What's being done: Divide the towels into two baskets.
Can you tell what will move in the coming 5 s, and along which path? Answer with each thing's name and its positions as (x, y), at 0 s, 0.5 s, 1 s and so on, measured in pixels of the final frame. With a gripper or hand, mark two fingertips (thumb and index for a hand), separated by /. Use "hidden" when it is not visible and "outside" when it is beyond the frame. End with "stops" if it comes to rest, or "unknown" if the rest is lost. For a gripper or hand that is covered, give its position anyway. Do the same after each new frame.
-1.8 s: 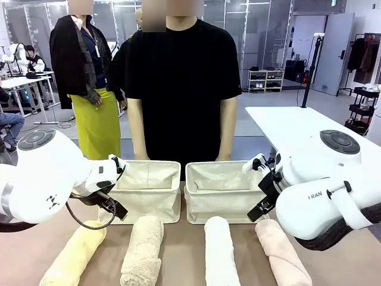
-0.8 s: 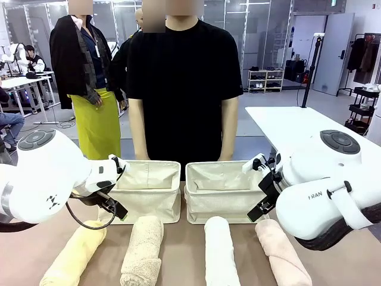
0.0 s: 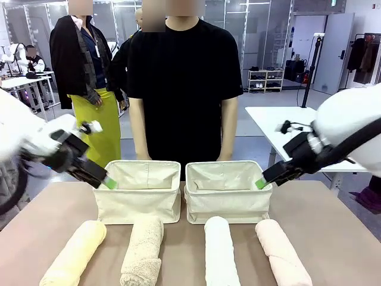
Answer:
hand on the left: (154, 173)/(148, 183) (154, 172)/(148, 182) (153, 172)/(148, 182) (154, 171)/(149, 181) (156, 171)/(151, 181) (160, 171)/(155, 181) (169, 169)/(163, 180) (173, 169)/(168, 180) (171, 170)/(166, 181) (164, 170)/(159, 181) (159, 171)/(154, 181)
hand on the right: (215, 173)/(220, 184) (213, 172)/(217, 182) (211, 172)/(216, 182) (212, 171)/(217, 181) (213, 171)/(218, 181) (226, 145)/(232, 153) (225, 153)/(229, 164) (226, 155)/(230, 167) (226, 156)/(230, 168) (223, 157)/(228, 170) (221, 158)/(227, 170)
robot's left gripper: (111, 184)/(99, 184) (31, 162)/(38, 178) outside outside stops
robot's right gripper: (277, 184)/(260, 184) (315, 168)/(317, 148) outside outside outside outside outside outside outside/(380, 141) (327, 183)/(307, 167) (313, 206)/(285, 196)

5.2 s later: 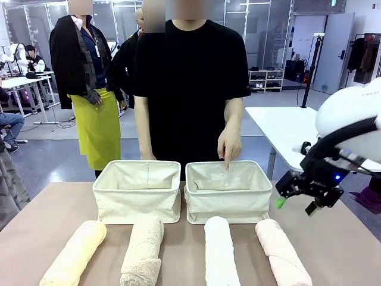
pink rolled towel: (283, 255) (283, 255) (283, 255) (283, 255) (283, 255) (285, 255) (301, 245) (301, 221) (296, 217) (286, 198) (258, 157)
robot's right gripper: (307, 216)/(278, 208) (304, 228)/(273, 225) (294, 239)/(264, 237) (291, 241)/(260, 240) (283, 249)/(262, 249) (278, 250)/(266, 250) (282, 233)/(271, 235) (276, 217)/(271, 223) (272, 220)/(268, 226) (264, 205)/(262, 211) (242, 166)/(243, 171)

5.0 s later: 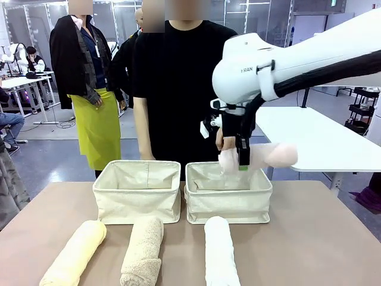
pink rolled towel: (258, 157) (237, 156) (227, 166) (225, 173) (221, 180) (219, 186) stops
hand on the right: (219, 151)/(224, 166) (219, 157)/(224, 170) (221, 169)/(225, 179) (223, 173)/(227, 183) stops
robot's right gripper: (242, 166)/(243, 171) (220, 162)/(220, 166) (212, 171)/(213, 176) (213, 176)/(214, 181) (212, 168)/(213, 181) (212, 167)/(213, 180) (213, 168)/(214, 181) (213, 168)/(214, 181) (213, 168)/(214, 181) (219, 150)/(215, 159) (251, 159)/(246, 155)

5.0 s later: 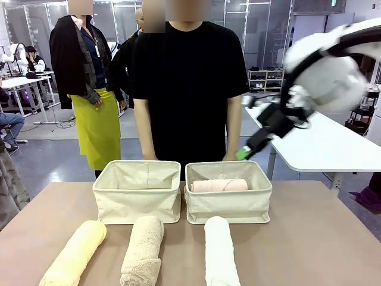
hand on the left: (160, 174)/(154, 184) (159, 174)/(154, 184) (158, 174)/(153, 184) (160, 174)/(154, 184) (165, 172)/(159, 183) (173, 171)/(167, 181) (171, 170)/(166, 181) (162, 170)/(157, 181) (151, 170)/(146, 181) (151, 172)/(146, 182) (154, 173)/(149, 183)
hand on the right: (221, 174)/(226, 184) (221, 174)/(226, 184) (221, 174)/(226, 184) (218, 172)/(223, 182) (223, 153)/(227, 156) (232, 154)/(235, 166) (232, 152)/(236, 164) (230, 151)/(234, 164) (225, 152)/(230, 166) (221, 152)/(225, 165) (219, 152)/(223, 165)
robot's right gripper: (251, 159)/(246, 155) (316, 167)/(321, 150) (372, 202)/outside outside (380, 216)/outside outside outside outside (335, 194)/(334, 167) (261, 199)/(243, 175) (244, 226)/(215, 215)

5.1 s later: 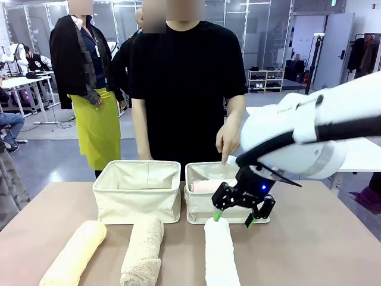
white rolled towel: (221, 254) (221, 254) (221, 255) (220, 255) (220, 255) (222, 254) (221, 251) (240, 233) (250, 209) (257, 185) (255, 161)
robot's right gripper: (245, 228)/(216, 220) (241, 247)/(209, 243) (240, 253)/(209, 251) (238, 251)/(208, 250) (221, 251)/(204, 249) (219, 251)/(218, 251) (218, 244)/(209, 244) (237, 219)/(228, 222) (250, 199)/(246, 204) (252, 201)/(248, 207) (246, 144)/(246, 151)

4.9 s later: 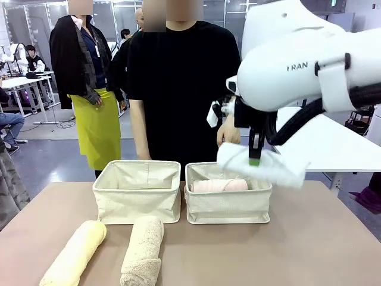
white rolled towel: (262, 165) (233, 152) (229, 166) (228, 177) (225, 189) (223, 198) stops
hand on the right: (219, 147)/(224, 161) (212, 144)/(216, 156) (217, 163)/(222, 173) (218, 173)/(223, 183) stops
robot's right gripper: (253, 151)/(252, 158) (224, 147)/(226, 153) (224, 161)/(226, 166) (222, 172)/(224, 177) (218, 168)/(224, 182) (217, 165)/(222, 180) (217, 164)/(223, 180) (217, 164)/(222, 180) (217, 164)/(222, 180) (229, 157)/(228, 167) (287, 155)/(289, 150)

